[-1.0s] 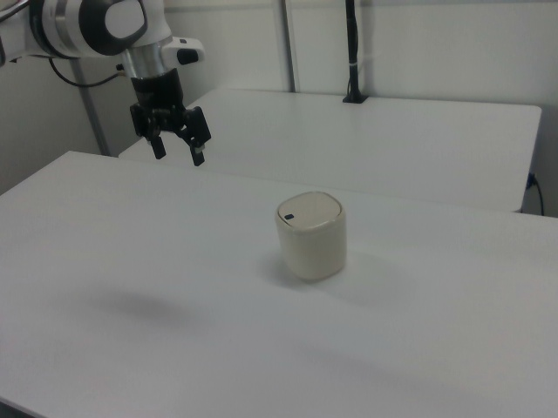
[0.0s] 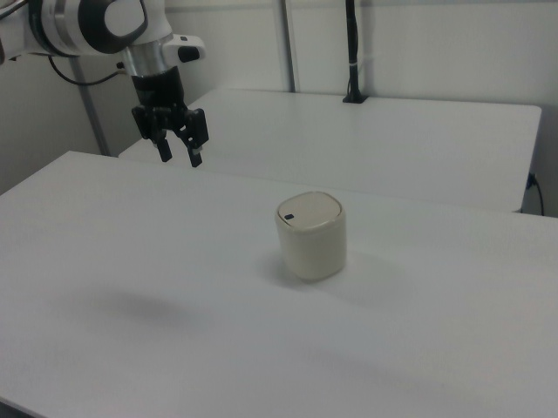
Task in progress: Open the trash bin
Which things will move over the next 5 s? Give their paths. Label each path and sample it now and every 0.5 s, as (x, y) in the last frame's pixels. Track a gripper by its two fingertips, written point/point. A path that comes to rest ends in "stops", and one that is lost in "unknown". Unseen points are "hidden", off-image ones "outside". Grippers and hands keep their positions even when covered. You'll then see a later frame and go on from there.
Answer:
gripper: (198, 164)/(169, 160) (185, 166)/(184, 166) (213, 172)/(213, 172) (273, 186)/(272, 186) (288, 200)/(288, 200) (294, 214)/(294, 214) (295, 215)/(294, 215) (295, 213)/(294, 213) (238, 174)/(237, 174) (190, 169)/(189, 169) (181, 171)/(179, 171)

